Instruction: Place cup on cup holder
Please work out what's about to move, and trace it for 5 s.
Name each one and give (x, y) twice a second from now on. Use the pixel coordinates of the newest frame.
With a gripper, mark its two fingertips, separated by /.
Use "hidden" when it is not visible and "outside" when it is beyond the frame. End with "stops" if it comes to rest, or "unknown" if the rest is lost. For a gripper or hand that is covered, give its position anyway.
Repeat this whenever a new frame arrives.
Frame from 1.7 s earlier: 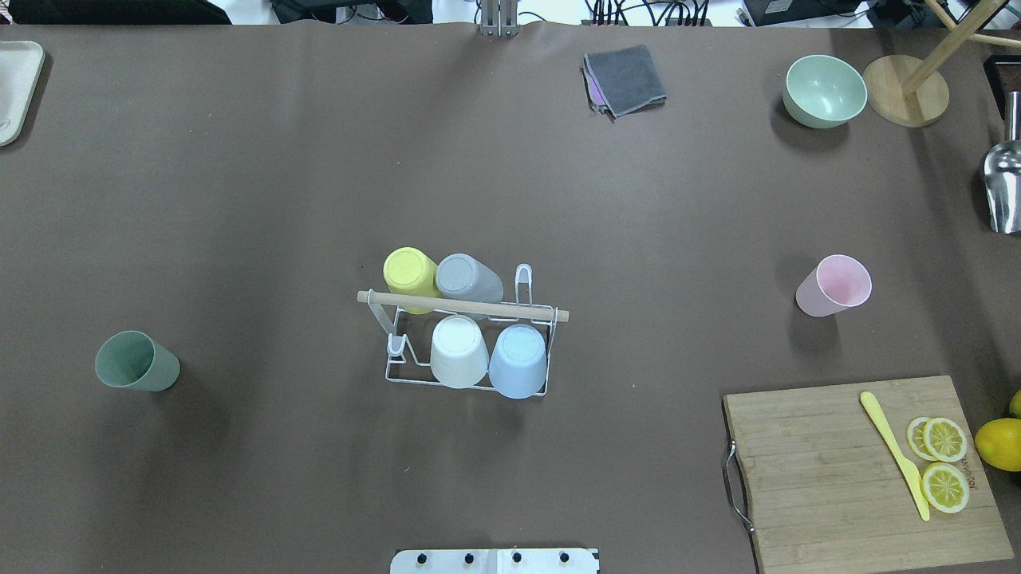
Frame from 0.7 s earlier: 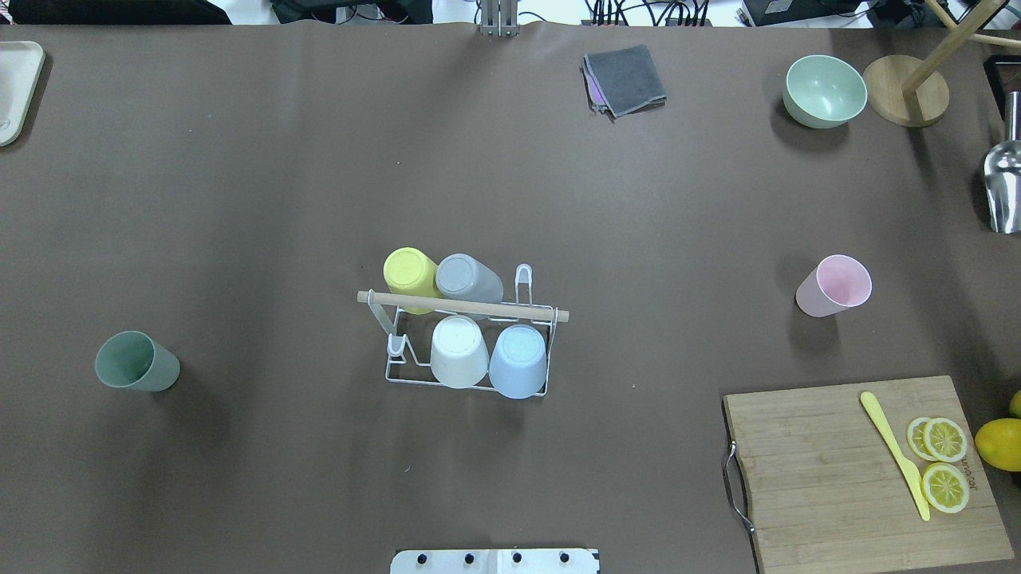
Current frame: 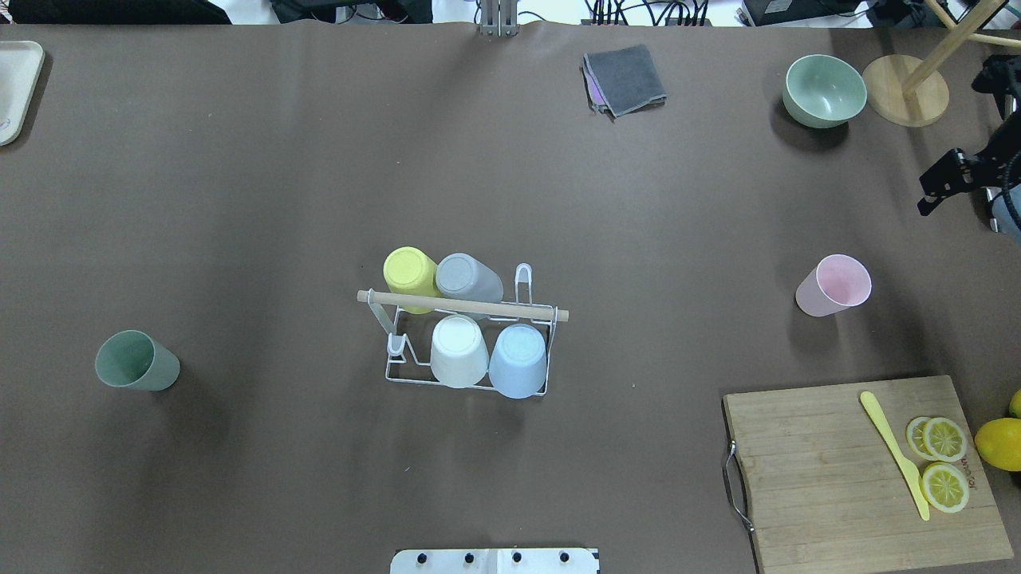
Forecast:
robot's left gripper: outside outside outside outside outside outside outside outside outside outside/(37, 186) outside/(52, 211)
robot's right gripper: (891, 208)/(953, 210) (843, 211)/(902, 210) (818, 224)/(876, 221) (790, 243)/(847, 239) (779, 253)/(834, 253) (784, 256)/(839, 257) (790, 263)/(845, 262) (789, 269)/(844, 269) (788, 277)/(842, 277) (789, 284)/(842, 285) (789, 289)/(842, 290)

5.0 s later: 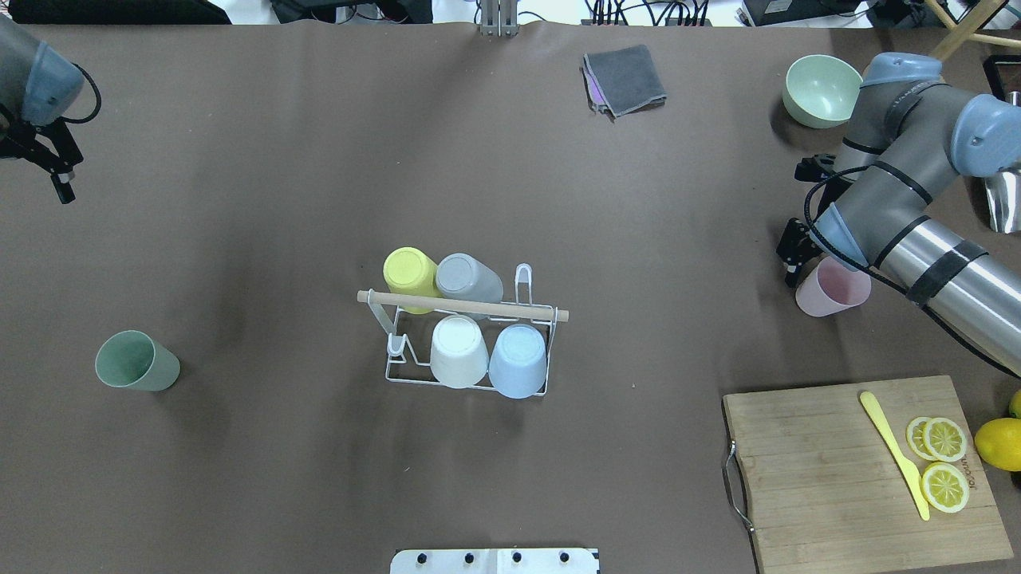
pink cup: (833, 285) (830, 283) (828, 282) (821, 263) (811, 229) (800, 194) (789, 182) (784, 197) (785, 219) stops
robot's left gripper: outside/(49, 210) (48, 252)/(116, 245) (87, 276)/(152, 269) (93, 305)/(159, 304) (95, 325)/(161, 325) (87, 342)/(153, 343) (82, 349)/(149, 351) (88, 356)/(155, 358) (83, 371)/(150, 372) (91, 387)/(144, 387) (87, 392)/(138, 391)
robot's right gripper: (789, 289)/(842, 290) (790, 293)/(837, 295) (791, 296)/(831, 299) (790, 275)/(828, 277) (777, 237)/(808, 235) (762, 197)/(785, 196) (753, 183)/(760, 180) (763, 200)/(748, 190) (777, 234)/(746, 213) (785, 239)/(745, 211) (779, 234)/(739, 197)

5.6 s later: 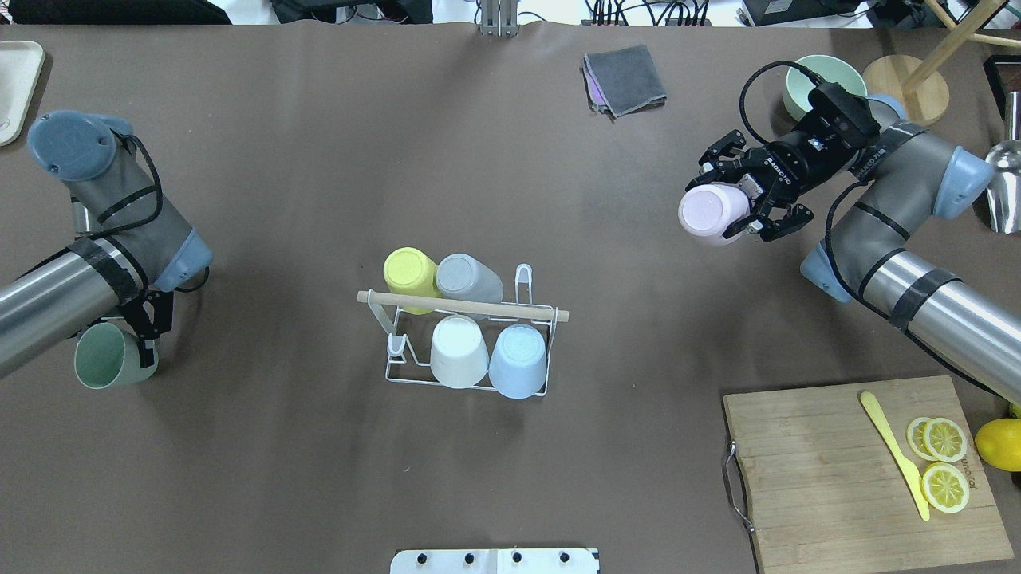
pink cup: (715, 214) (668, 219) (626, 221) (583, 240) (554, 242) (537, 248) (523, 259) (519, 277) (520, 283) stops
green cup: (113, 356) (132, 308) (152, 256) (180, 198) (213, 162) (224, 148) (246, 132) (286, 102) (281, 102) (286, 130) (311, 192)
robot's left gripper: (79, 372)/(128, 370) (99, 327)/(145, 318) (132, 274)/(170, 263) (157, 211)/(191, 203) (198, 169)/(226, 165) (220, 147)/(242, 149) (242, 123)/(266, 133) (283, 102)/(309, 101) (274, 113)/(294, 108) (262, 122)/(280, 117) (310, 197)/(333, 204)
robot's right gripper: (720, 233)/(686, 191) (677, 237)/(642, 196) (634, 241)/(598, 199) (595, 259)/(557, 217) (564, 261)/(526, 219) (539, 272)/(505, 226) (528, 287)/(494, 242) (526, 306)/(491, 262) (532, 307)/(498, 262) (543, 304)/(500, 248) (563, 283)/(517, 222)

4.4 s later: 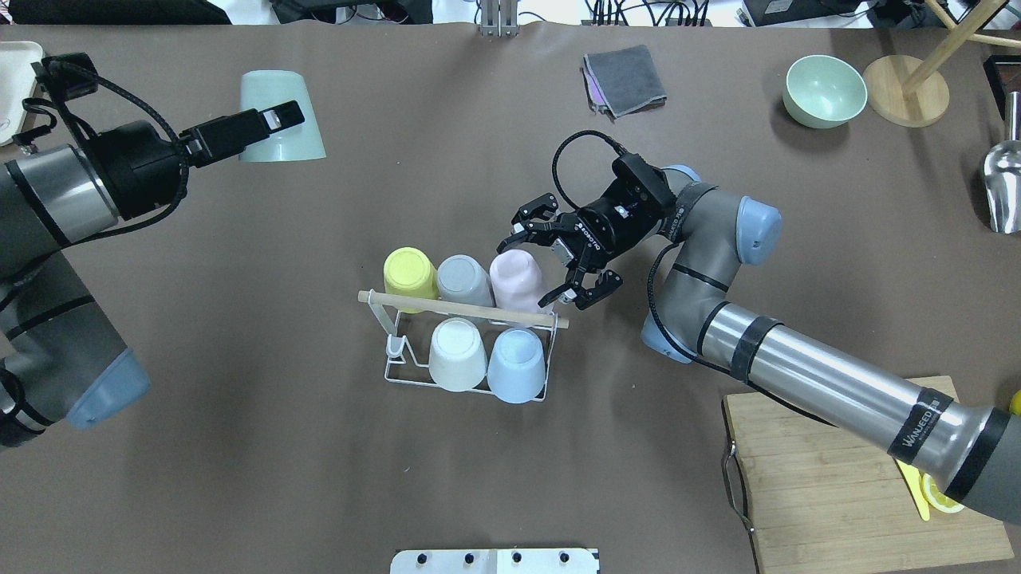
green cup: (281, 118) (306, 180) (331, 242) (344, 270) (348, 275) (374, 309) (383, 325) (376, 317) stops
robot's left gripper: (265, 121)/(283, 116) (294, 171)/(316, 174) (332, 254)/(357, 268) (330, 261)/(356, 277) (342, 269)/(370, 292) (363, 293)/(393, 320) (373, 315)/(404, 343) (362, 302)/(393, 329) (357, 293)/(390, 318) stops
robot's right gripper: (541, 305)/(499, 251) (557, 289)/(512, 228) (590, 257)/(545, 199) (619, 220)/(571, 166) (637, 182)/(585, 155) (653, 136)/(616, 143) (712, 149)/(691, 173) (755, 199)/(752, 229) (781, 255)/(796, 279) (831, 315)/(856, 331) (896, 338)/(934, 341)

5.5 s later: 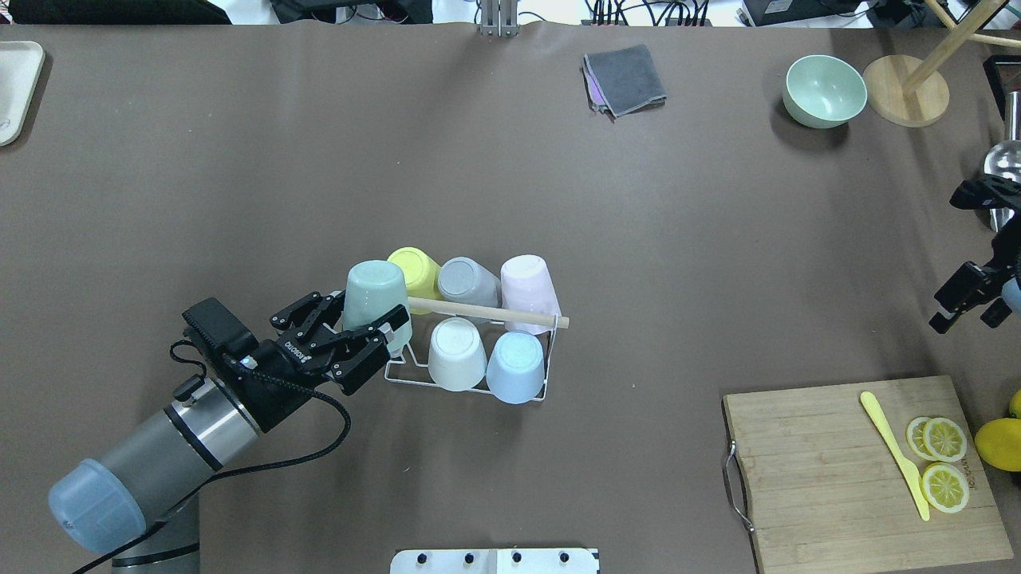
green cup: (377, 308) (397, 356) stops
robot's left gripper: (361, 291)/(396, 316) (353, 293)/(397, 323) (332, 260)/(379, 289) (269, 170)/(322, 194) (172, 101)/(235, 122) (73, 79)/(143, 103) outside/(48, 105) outside outside outside outside
robot's right gripper: (936, 331)/(984, 324) (973, 313)/outside (1002, 286)/outside outside outside outside stops

